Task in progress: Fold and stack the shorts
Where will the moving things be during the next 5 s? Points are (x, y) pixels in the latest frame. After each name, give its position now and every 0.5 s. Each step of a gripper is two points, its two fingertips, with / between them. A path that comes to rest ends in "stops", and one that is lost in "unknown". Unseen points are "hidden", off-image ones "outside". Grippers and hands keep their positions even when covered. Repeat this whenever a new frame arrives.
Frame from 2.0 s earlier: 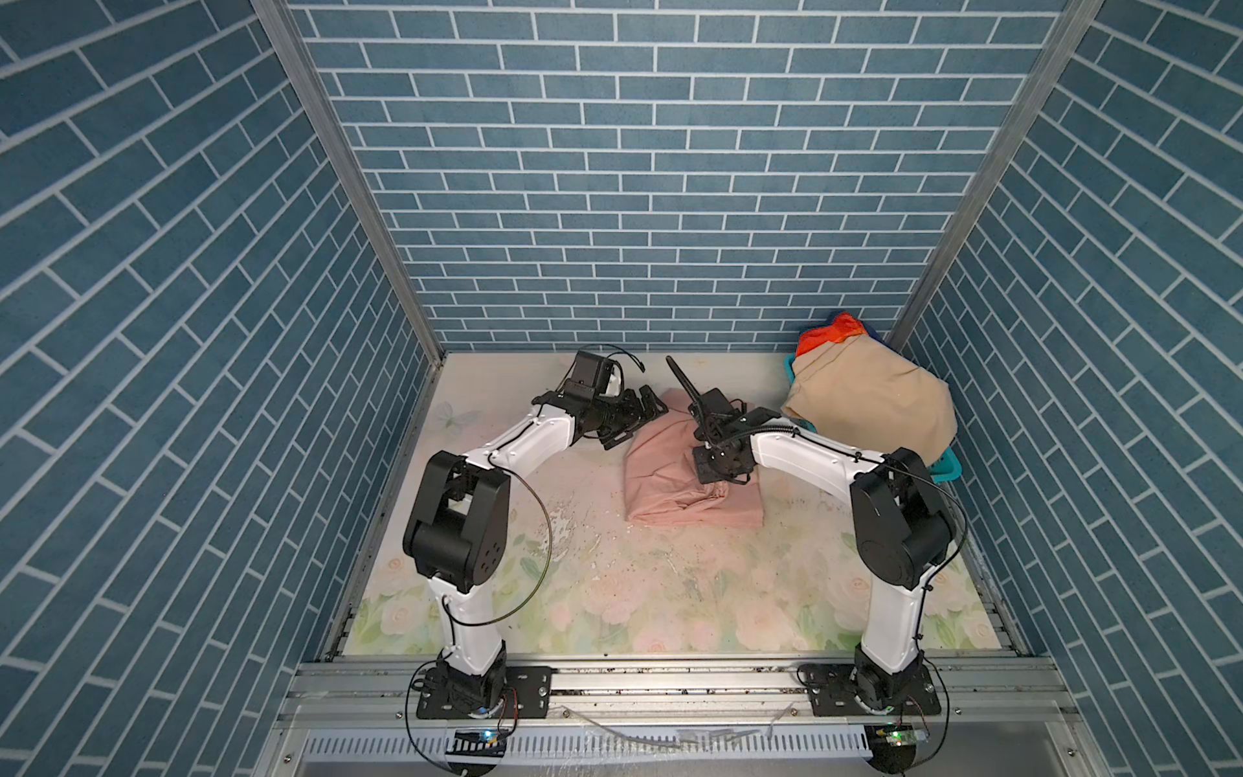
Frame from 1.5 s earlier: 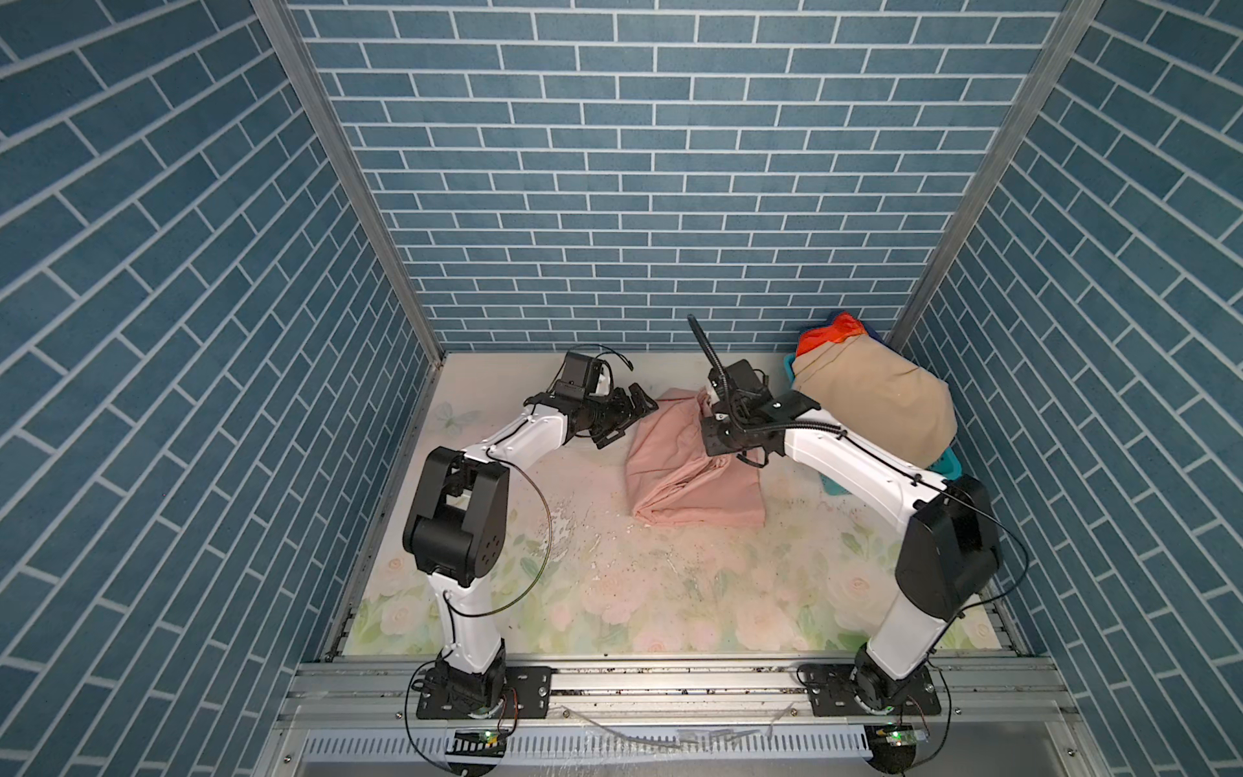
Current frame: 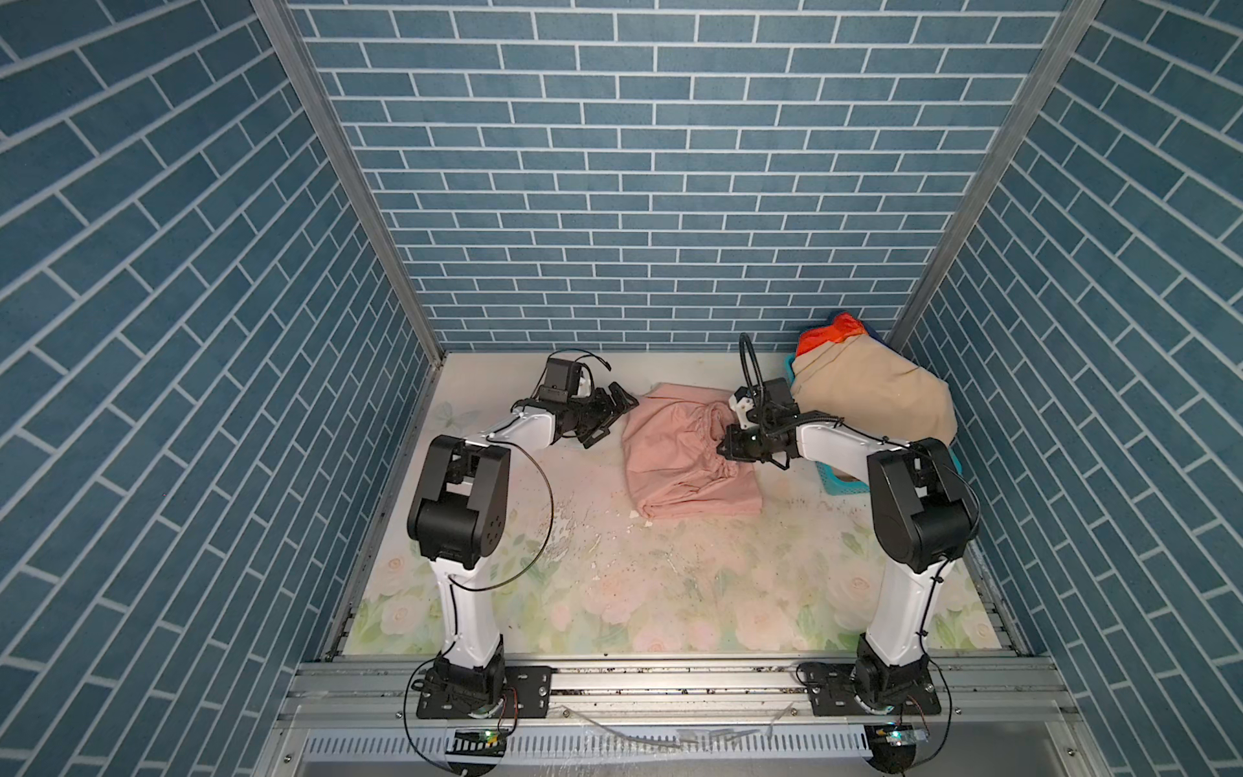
robot's left gripper: (610, 430)/(638, 404) (622, 428)/(651, 404) (651, 415)/(671, 386) (638, 404)/(655, 374) (624, 403)/(644, 374) (664, 459)/(680, 426) (647, 487)/(660, 456) (620, 408)/(656, 393) (621, 461)/(656, 449) (636, 457)/(654, 450) (635, 454)/(636, 454)
robot's right gripper: (717, 450)/(720, 450) (712, 441)/(739, 443) (663, 446)/(697, 448) (691, 464)/(723, 470) (703, 462)/(737, 469) (671, 400)/(698, 413) (680, 396)/(704, 412) (708, 377)/(734, 391) (728, 430)/(759, 442) stops

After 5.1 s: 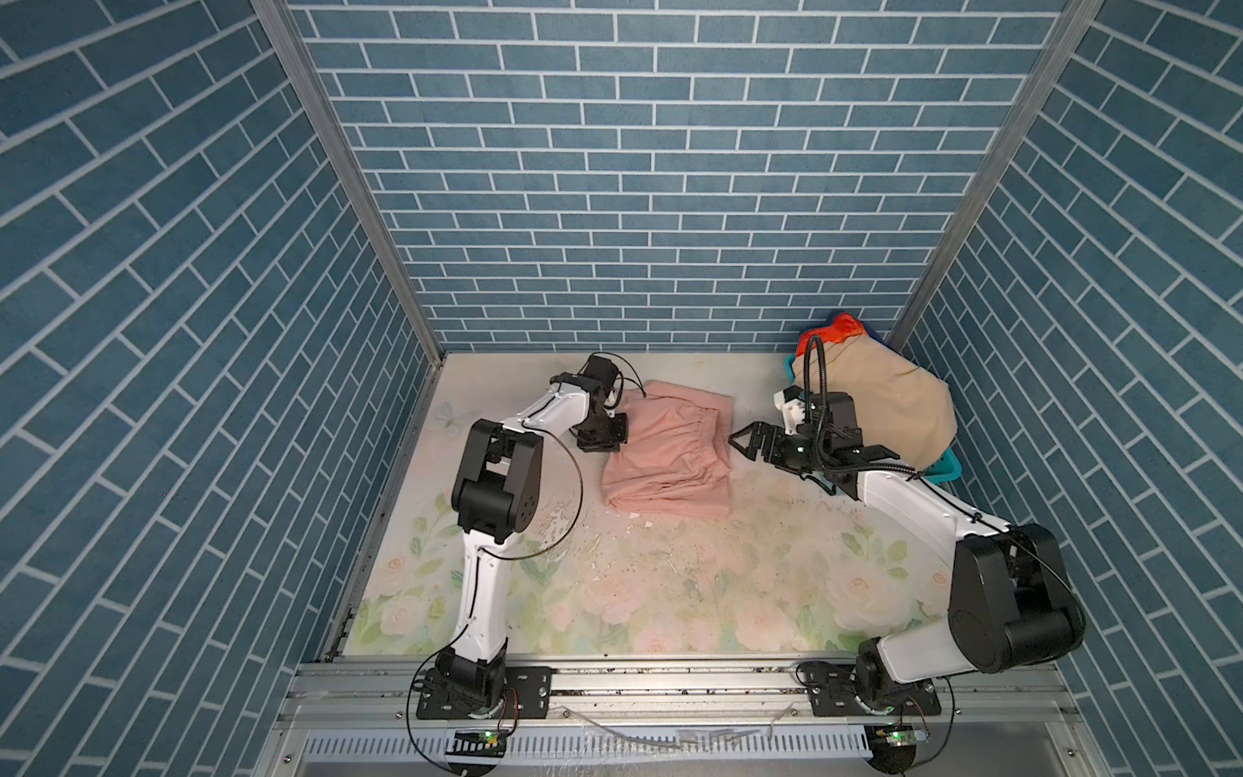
pink shorts: (668, 449) (538, 423) (493, 413) (481, 412) stops
beige drawstring shorts: (872, 402) (872, 402) (872, 402) (872, 402) (872, 402) (871, 405) (868, 409) (868, 414) (868, 416) (866, 412) (770, 357)
robot's left gripper: (616, 449)/(617, 449) (477, 405)/(478, 405) (434, 407)/(436, 407) (434, 407)/(435, 407) (418, 404)/(431, 403) (426, 352)/(476, 348) (624, 322)/(670, 346) (680, 381)/(724, 405) (682, 363)/(723, 392) (668, 361)/(708, 392) (604, 354)/(655, 370)
robot's right gripper: (729, 440)/(760, 451) (648, 422)/(680, 424) (631, 420)/(663, 422) (632, 422)/(665, 424) (640, 416)/(674, 417) (742, 373)/(781, 386) (817, 390)/(859, 411) (799, 370)/(833, 388) (810, 373)/(812, 374) (824, 356)/(826, 357) (760, 238)/(761, 238)

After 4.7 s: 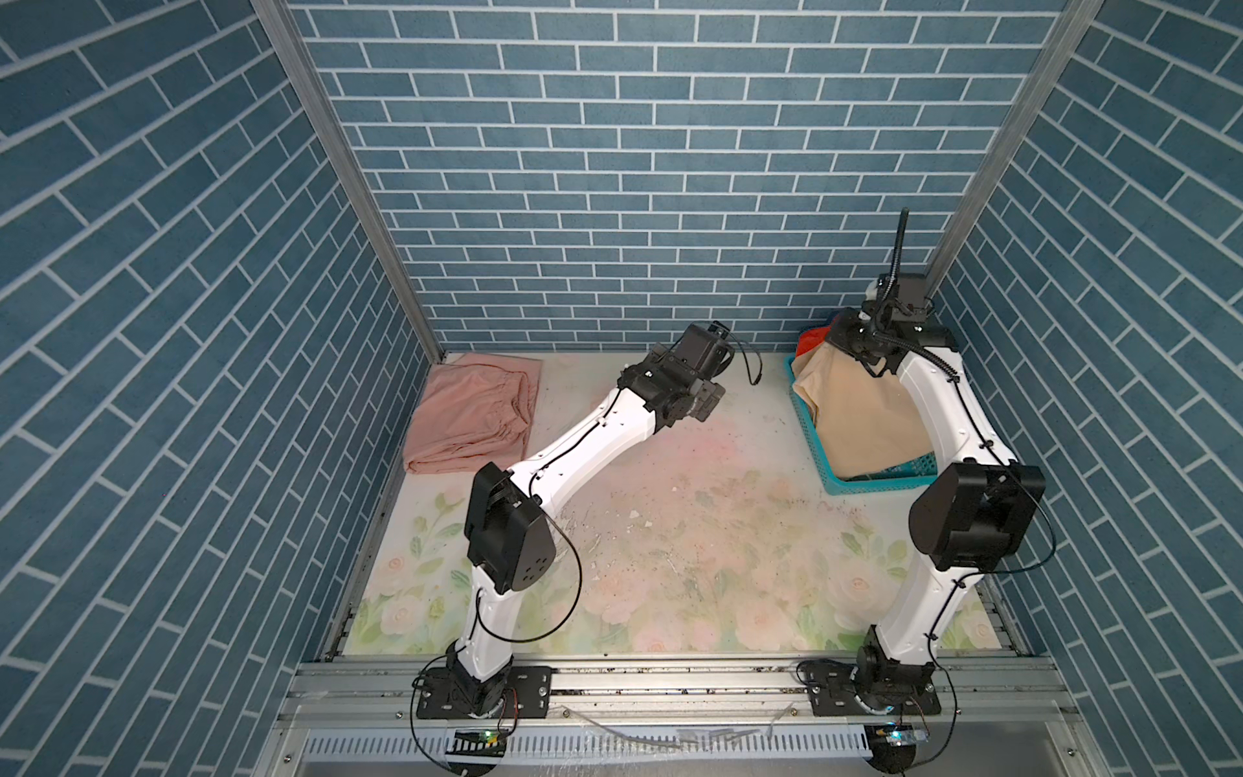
beige drawstring shorts: (864, 410) (707, 322) (614, 451) (624, 469) (615, 476) (629, 478) (653, 480) stops
robot's left gripper: (660, 360)/(702, 390) (555, 359)/(610, 366) (526, 390)/(580, 390) (562, 446)/(609, 444) (554, 471)/(599, 459) (553, 471)/(597, 458) (608, 478)/(654, 478) (637, 486)/(681, 503) (634, 482)/(668, 499) (627, 469)/(660, 482) (624, 474)/(656, 484)
robot's right gripper: (830, 333)/(832, 333) (736, 206)/(737, 206) (745, 389)/(747, 390) (723, 417)/(763, 422) (642, 485)/(683, 473) (675, 479)/(682, 476) (755, 512)/(782, 506) (774, 495)/(820, 501) stops

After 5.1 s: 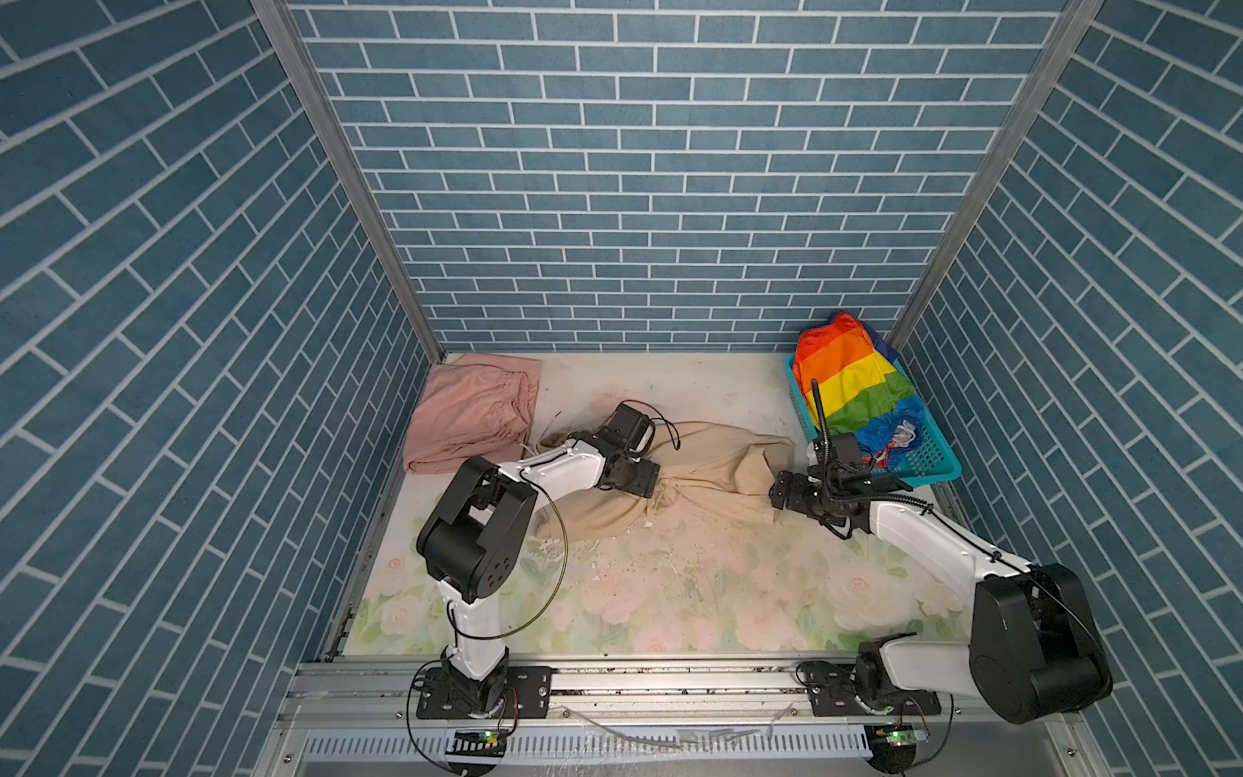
beige drawstring shorts: (656, 478) (656, 478) (656, 478) (656, 478) (656, 477) (656, 477) (653, 478) (646, 478) (633, 470) (631, 469) (623, 466)
robot's left gripper: (620, 475)/(652, 484) (614, 468)/(648, 475) (622, 477)/(655, 483) (624, 479)/(653, 485) (612, 460)/(639, 466) (599, 459)/(627, 463) (618, 477)/(626, 478) (617, 466)/(619, 466) (560, 395)/(563, 395) (559, 389)/(562, 389) (557, 382)/(560, 382)
robot's right gripper: (772, 493)/(813, 506) (771, 491)/(812, 506) (769, 497)/(810, 511) (768, 496)/(808, 511) (768, 499)/(807, 514) (766, 499)/(805, 513) (763, 497)/(802, 512) (762, 476)/(802, 490) (777, 501)/(820, 515) (748, 442)/(786, 456) (700, 434)/(726, 447)

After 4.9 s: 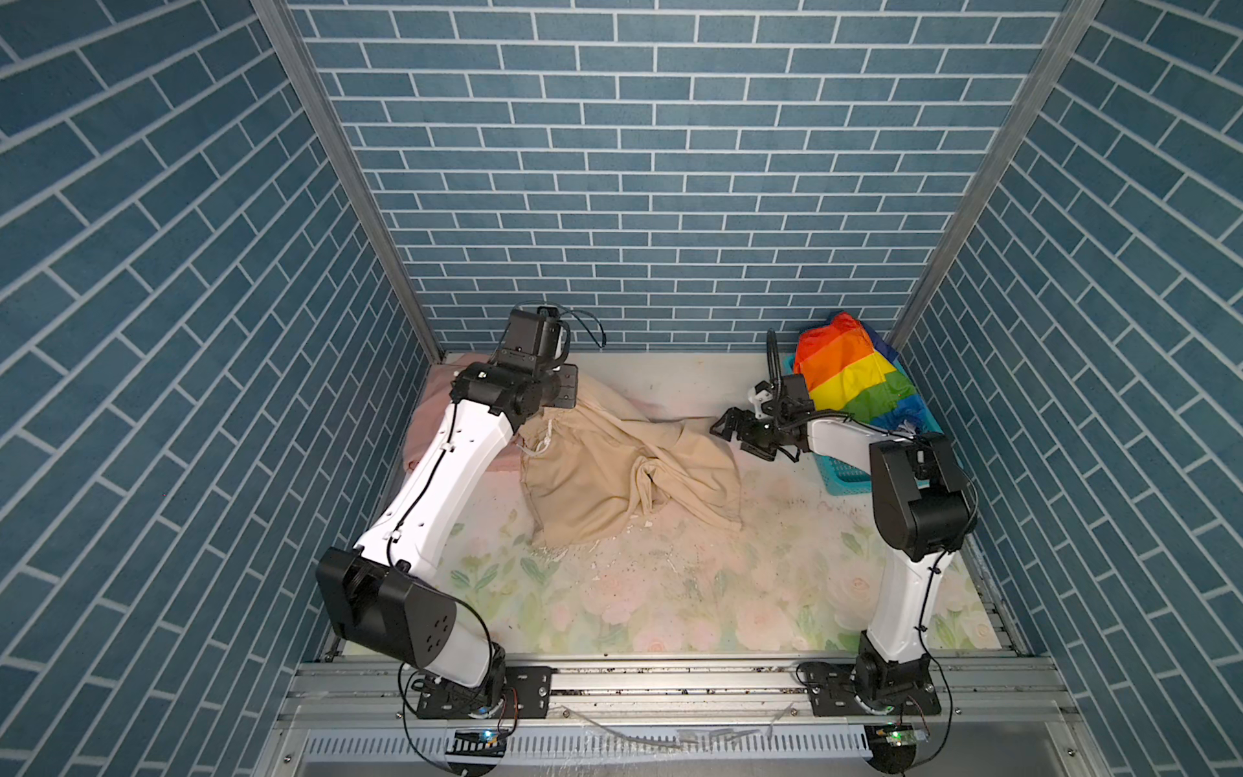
beige drawstring shorts: (623, 466) (621, 464) (670, 404) (670, 451) (666, 452) (662, 453) (660, 451) (659, 441) (667, 420) (712, 354) (738, 329)
robot's left gripper: (557, 381)/(560, 381) (558, 378)/(561, 378) (562, 334)/(564, 333) (553, 450)/(555, 450) (552, 456)/(554, 455) (552, 460)/(554, 459) (552, 459)/(554, 458) (552, 459)/(554, 458) (559, 379)/(561, 379) (551, 265)/(554, 264) (511, 229)/(514, 229)
robot's right gripper: (710, 431)/(739, 446) (708, 433)/(709, 433) (816, 359)/(817, 359) (778, 479)/(801, 488) (746, 432)/(776, 454) (710, 431)/(729, 457) (719, 448)/(721, 452) (727, 447)/(728, 449) (784, 351)/(785, 352) (847, 243)/(848, 244) (994, 162)/(994, 162)

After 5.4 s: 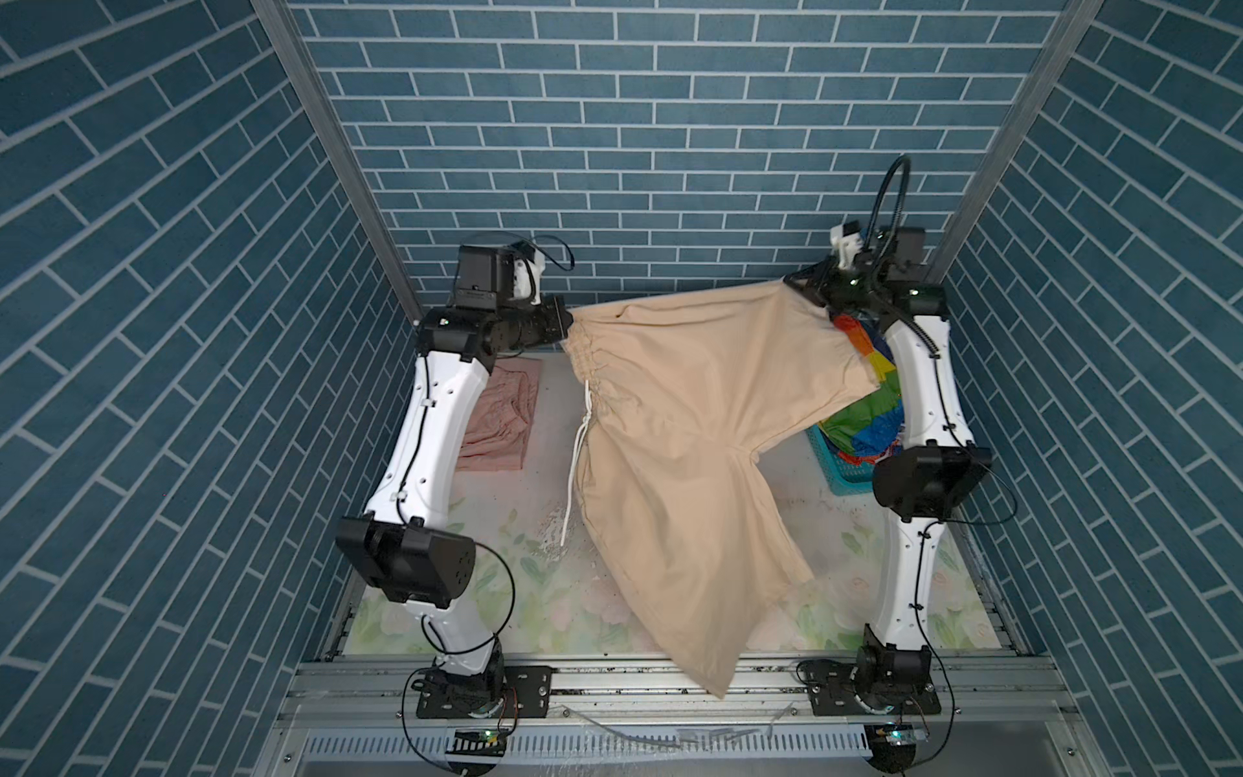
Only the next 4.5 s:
beige drawstring shorts: (699, 443) (668, 455) (668, 467) (668, 480) (674, 479) (684, 469) (693, 458) (693, 454) stops
robot's left gripper: (564, 318)/(566, 318) (569, 347)/(571, 346) (557, 364)/(560, 363) (525, 443)/(551, 428) (508, 436)/(546, 413) (544, 493)/(568, 459) (567, 506)/(576, 466) (571, 489)/(573, 475) (569, 424)/(570, 423) (579, 368)/(580, 367)
robot's right gripper: (790, 277)/(791, 278) (766, 312)/(767, 313) (769, 359)/(771, 359) (710, 537)/(712, 537) (724, 534)/(725, 534) (762, 473)/(763, 473) (765, 454)/(767, 455) (767, 459)/(768, 459) (769, 441)/(770, 441) (780, 390)/(781, 391)

